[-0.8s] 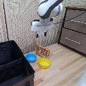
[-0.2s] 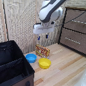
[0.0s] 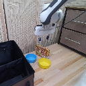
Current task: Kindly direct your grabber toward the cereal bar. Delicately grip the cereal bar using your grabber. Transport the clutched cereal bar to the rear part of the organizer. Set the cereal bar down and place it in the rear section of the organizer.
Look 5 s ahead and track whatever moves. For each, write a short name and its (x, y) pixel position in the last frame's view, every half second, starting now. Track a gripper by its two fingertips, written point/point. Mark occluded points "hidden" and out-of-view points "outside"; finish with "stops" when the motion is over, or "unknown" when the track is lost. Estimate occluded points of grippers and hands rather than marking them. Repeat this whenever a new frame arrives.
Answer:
yellow and red cereal bar box: (43, 51) (43, 51) (43, 51) (43, 51) (42, 51) (42, 51) (43, 48) (45, 37) (44, 30) (43, 25) (39, 25)
gripper: (48, 39)/(41, 40) (48, 42)/(42, 43) (46, 46)/(40, 47) (44, 49)/(38, 51) (44, 50)/(39, 52) (42, 50)/(41, 51) (43, 45)/(42, 46) (45, 35)/(43, 36) (45, 27)/(43, 27) (44, 22)/(42, 22) (41, 21)/(39, 20)

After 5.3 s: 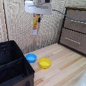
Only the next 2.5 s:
yellow and red cereal bar box: (36, 24) (32, 24) (27, 26) (20, 31) (13, 36) (6, 42)
gripper: (39, 22)/(37, 21) (35, 21)/(32, 21) (30, 24)/(28, 23) (24, 28)/(21, 27) (16, 35)/(13, 34) (7, 39)/(5, 37)

